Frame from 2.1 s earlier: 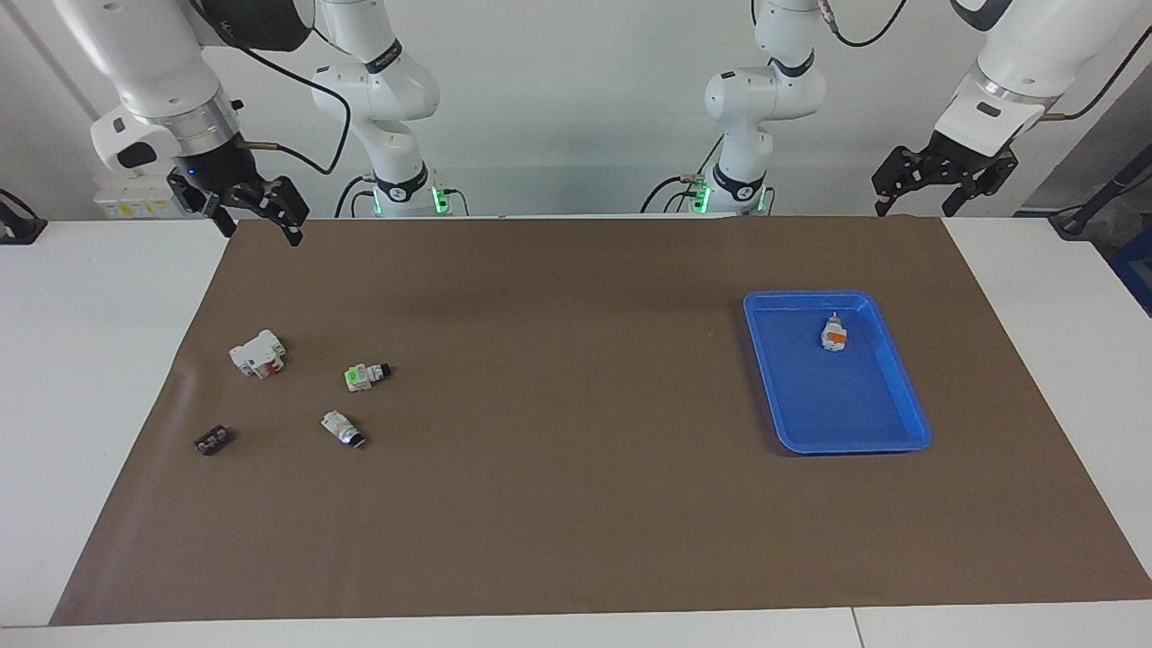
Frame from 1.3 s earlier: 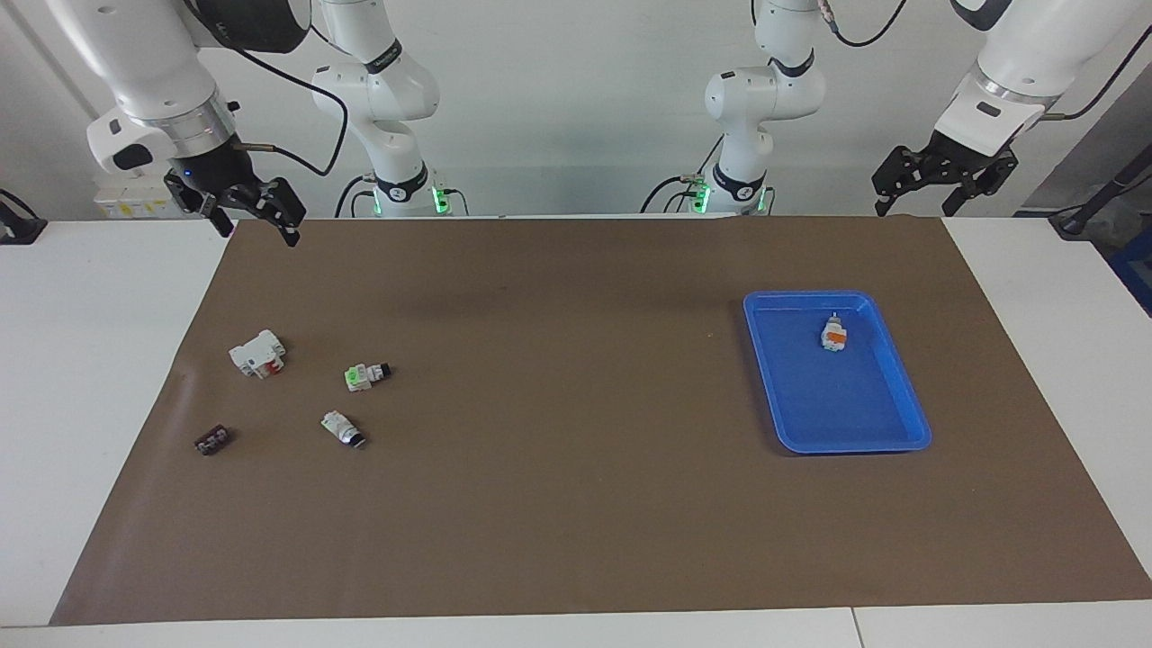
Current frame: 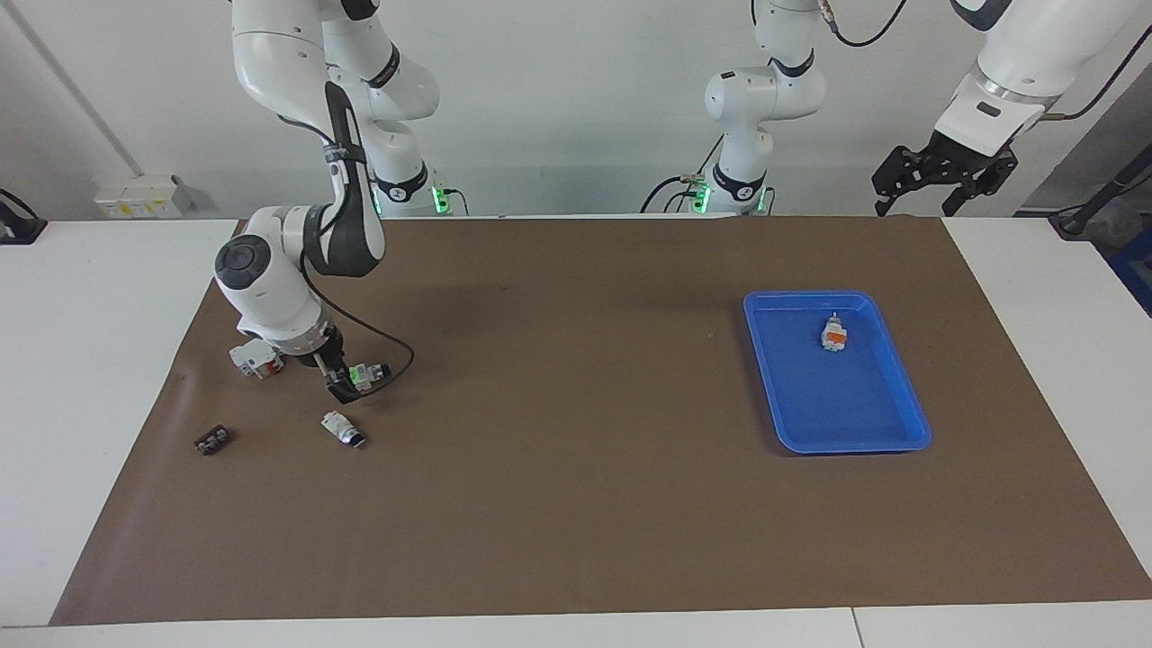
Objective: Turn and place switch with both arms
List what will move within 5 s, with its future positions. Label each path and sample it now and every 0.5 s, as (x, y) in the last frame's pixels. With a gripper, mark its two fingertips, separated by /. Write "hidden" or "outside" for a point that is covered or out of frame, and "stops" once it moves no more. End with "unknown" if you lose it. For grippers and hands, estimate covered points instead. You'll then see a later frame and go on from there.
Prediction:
white and green rotary switch with black knob: (367, 376) (367, 376) (371, 375) (416, 362) (524, 326) (628, 281) (681, 256) (691, 251) stops
robot's left gripper: (884, 210)/(948, 209) (885, 210)/(948, 209) (885, 210)/(948, 209) (885, 210)/(948, 209) (885, 210)/(948, 209) (884, 210)/(947, 209) (866, 205)/(928, 204) (813, 208)/(858, 202) (794, 225)/(805, 206) (753, 234)/(756, 216) (731, 234)/(734, 220)
robot's right gripper: (346, 360)/(363, 398) (353, 361)/(369, 397) (361, 372)/(367, 388) (407, 364)/(411, 381) (535, 324)/(539, 341) (633, 286)/(635, 304) (676, 257)/(680, 275) (686, 254)/(688, 272) (685, 255)/(687, 273) (686, 255)/(688, 273) (694, 253)/(696, 271)

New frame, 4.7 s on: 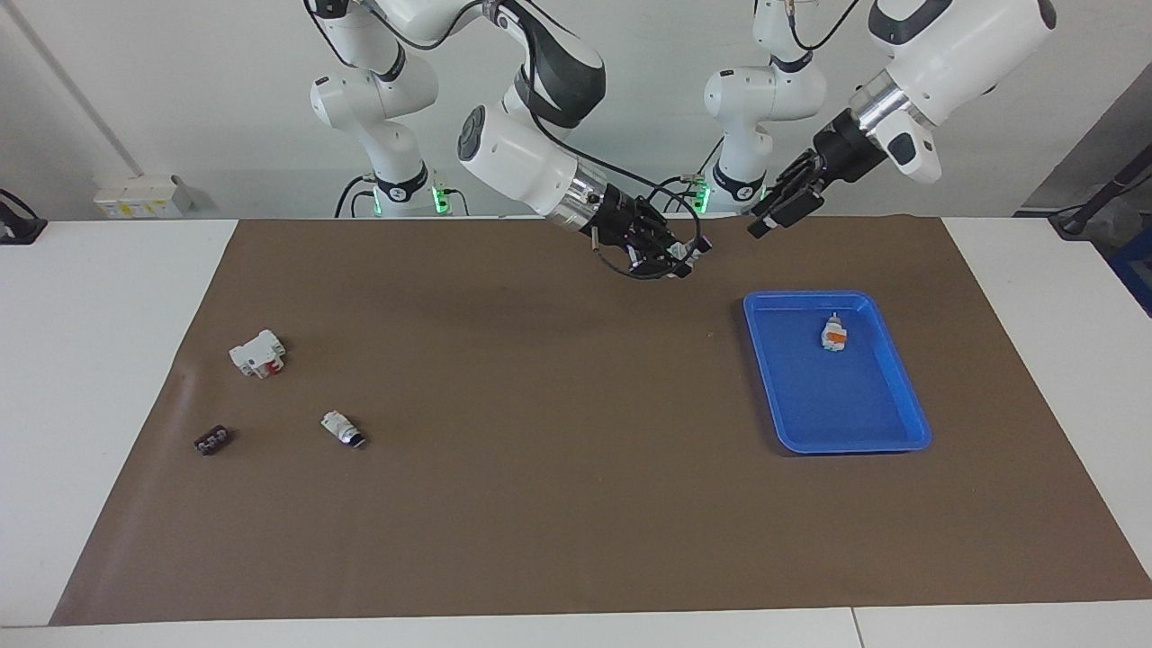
robot's left gripper: (741, 232)/(744, 216) (718, 233)/(722, 220) (714, 236)/(718, 225) (707, 243)/(711, 233) (709, 244)/(714, 236) (710, 247)/(715, 240) (711, 246)/(713, 244) (711, 246)/(713, 244) (713, 247)/(712, 243) (718, 251)/(715, 246) (725, 252)/(720, 247)

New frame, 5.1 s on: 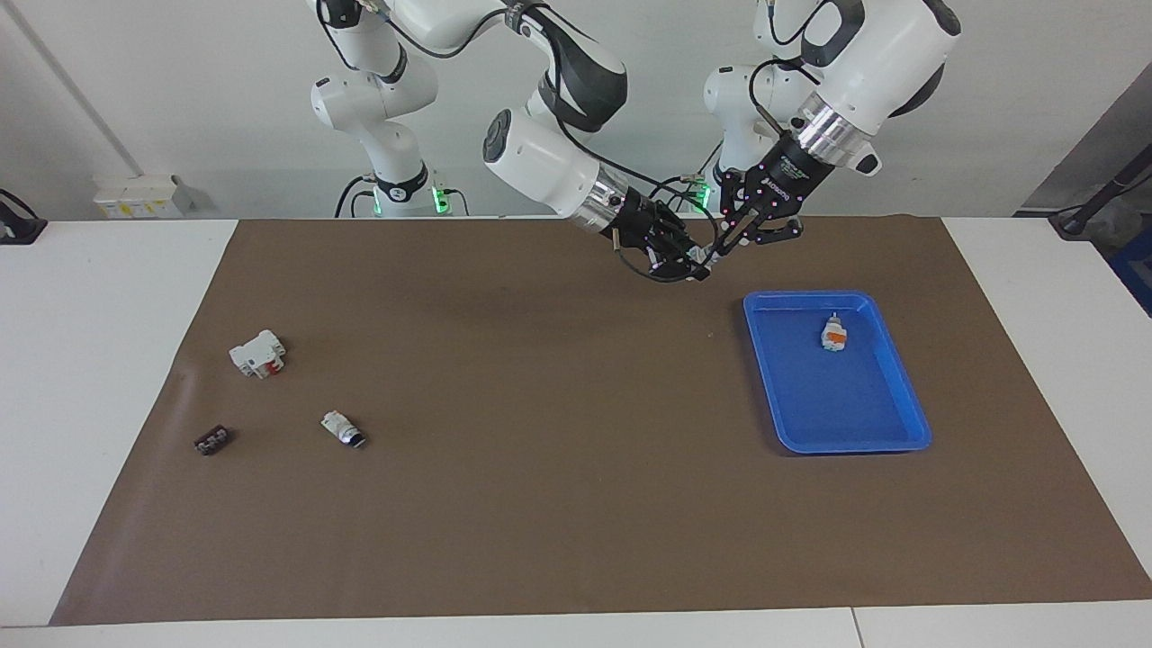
white and green rotary switch with black knob: (707, 257) (712, 257) (718, 259) (757, 279) (801, 292) (815, 312) (817, 335) stops
robot's left gripper: (727, 252)/(721, 247) (734, 251)/(728, 247) (734, 251)/(729, 247) (787, 268)/(781, 265) (814, 277)/(809, 273) (843, 299)/(841, 294) (829, 329)/(828, 325) (833, 333)/(839, 305) (859, 278)/(892, 251) (882, 216)/(946, 206) (879, 230)/(939, 225)
robot's right gripper: (704, 258)/(706, 276) (709, 257)/(712, 275) (710, 257)/(713, 275) (687, 247)/(690, 287) (569, 295)/(591, 323) (411, 339)/(456, 354) (281, 291)/(338, 303) (229, 241)/(292, 251) (234, 225)/(296, 236) stops

